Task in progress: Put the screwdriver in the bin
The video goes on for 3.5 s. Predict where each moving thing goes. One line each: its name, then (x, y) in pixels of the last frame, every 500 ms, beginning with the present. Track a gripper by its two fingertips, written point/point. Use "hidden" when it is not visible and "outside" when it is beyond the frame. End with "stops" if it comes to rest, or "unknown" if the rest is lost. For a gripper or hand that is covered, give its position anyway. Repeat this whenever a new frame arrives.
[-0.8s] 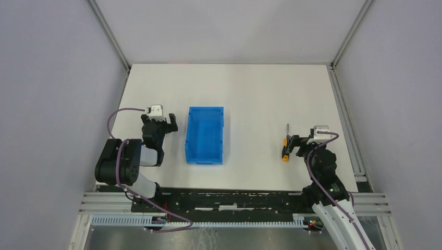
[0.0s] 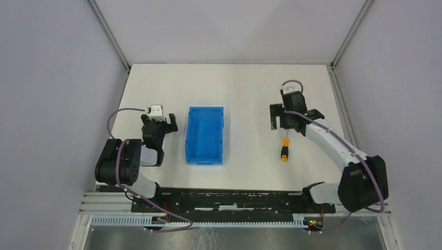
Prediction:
orange and black screwdriver: (286, 144) (285, 133) (255, 119) (223, 124) (204, 137) (203, 137) (206, 137) (207, 137)
right gripper: (274, 128)/(287, 128) (281, 133)/(289, 132) (254, 127)/(260, 126) (222, 131)/(228, 129) (202, 140)/(208, 137) (197, 137)/(207, 136) (234, 137)/(246, 136) (266, 153)/(277, 154)

